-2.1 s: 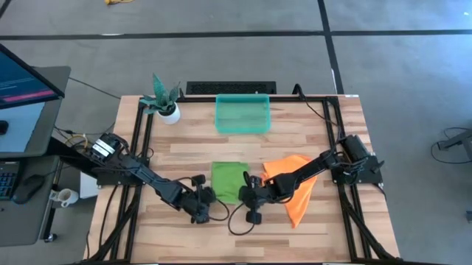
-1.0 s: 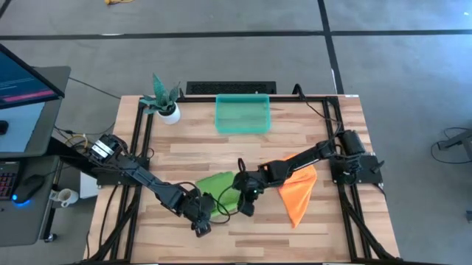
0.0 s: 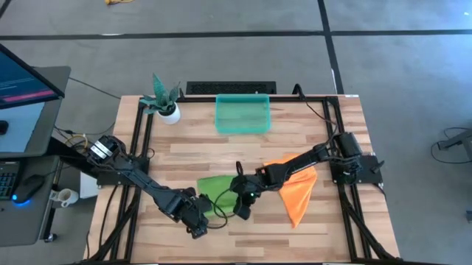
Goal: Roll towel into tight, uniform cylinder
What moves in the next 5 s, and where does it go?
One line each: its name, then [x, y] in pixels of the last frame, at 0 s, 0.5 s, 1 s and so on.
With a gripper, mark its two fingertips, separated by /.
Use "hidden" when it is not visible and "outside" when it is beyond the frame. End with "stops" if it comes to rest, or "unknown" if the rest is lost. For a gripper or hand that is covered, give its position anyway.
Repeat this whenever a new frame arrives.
robot's left gripper: [200, 216]/[200, 217] [201, 214]/[201, 215] [202, 219]/[203, 220] [203, 210]/[203, 211] [200, 205]/[200, 208] [208, 214]/[208, 218] [217, 209]/[217, 212] [213, 196]/[214, 199] stops
robot's right gripper: [235, 209]/[236, 209] [234, 199]/[235, 199] [242, 222]/[243, 222] [240, 206]/[240, 206] [240, 203]/[241, 203] stops

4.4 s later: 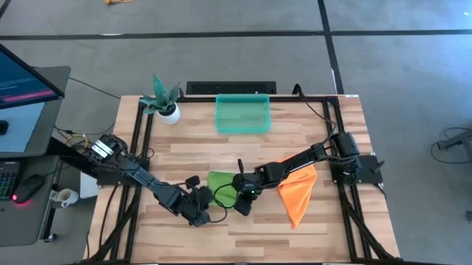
robot's right gripper: [239, 205]/[240, 203] [238, 206]/[240, 202] [239, 202]/[240, 196] [239, 214]/[239, 206] [231, 206]/[231, 203] [231, 197]/[231, 196] stops

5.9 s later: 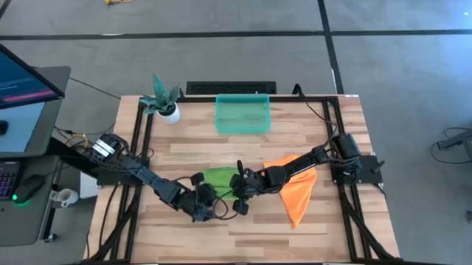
robot's right gripper: [233, 195]/[233, 194] [232, 197]/[234, 192] [234, 188]/[236, 179] [253, 189]/[254, 179] [253, 200]/[253, 191] [237, 209]/[236, 199] [239, 206]/[237, 195] [235, 200]/[233, 189] [237, 196]/[236, 186] [238, 194]/[238, 190] [239, 193]/[239, 192]

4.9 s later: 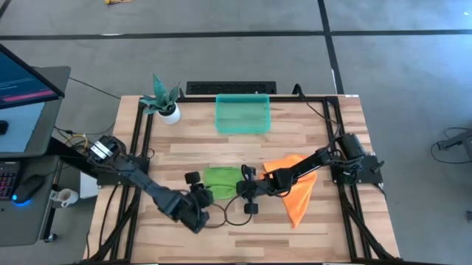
green towel: [223, 183] [223, 183] [223, 183] [223, 183] [224, 189] [228, 201] [231, 212] [231, 211] [232, 208] stops
robot's left gripper: [211, 187]/[212, 192] [206, 196]/[206, 202] [208, 189]/[209, 200] [207, 188]/[209, 199] [207, 196]/[207, 198] [206, 217]/[206, 219] [201, 224]/[201, 225] [210, 238]/[210, 238] [215, 232]/[215, 232] [218, 225]/[218, 225] [223, 219]/[223, 219]
robot's right gripper: [239, 193]/[239, 192] [239, 193]/[239, 192] [239, 193]/[239, 192] [239, 193]/[239, 192] [241, 201]/[240, 200] [245, 218]/[245, 217] [249, 222]/[249, 221] [248, 221]/[248, 220] stops

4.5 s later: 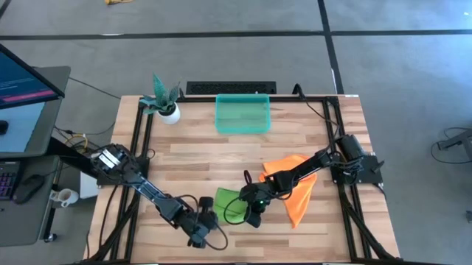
green towel: [232, 207] [232, 206] [235, 204] [238, 201] [240, 201] [241, 200] [242, 199] stops
robot's left gripper: [218, 225]/[218, 225] [223, 219]/[223, 219] [224, 205]/[224, 205] [225, 198]/[225, 198] [225, 199]/[225, 199] [225, 200]/[225, 200] [225, 200]/[225, 200] [226, 199]/[226, 199] [226, 198]/[226, 198] [223, 191]/[223, 191] [235, 201]/[235, 201]
robot's right gripper: [245, 219]/[245, 219] [245, 219]/[246, 219] [246, 220]/[246, 219] [246, 220]/[246, 218] [245, 223]/[247, 217] [255, 216]/[257, 210] [247, 224]/[247, 216] [239, 215]/[240, 210] [247, 207]/[249, 204] stops

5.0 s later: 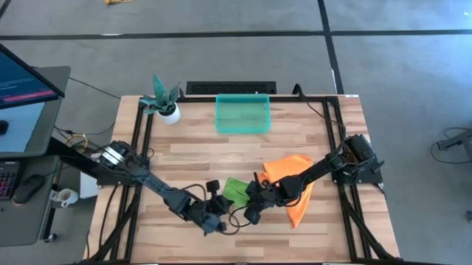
robot's right gripper: [247, 204]/[249, 201] [248, 205]/[249, 202] [247, 205]/[249, 202] [247, 204]/[248, 200] [246, 208]/[249, 201] [251, 212]/[254, 205] [255, 210]/[257, 204] [261, 213]/[262, 205] [255, 216]/[254, 208] [254, 212]/[253, 202] [256, 212]/[255, 202]

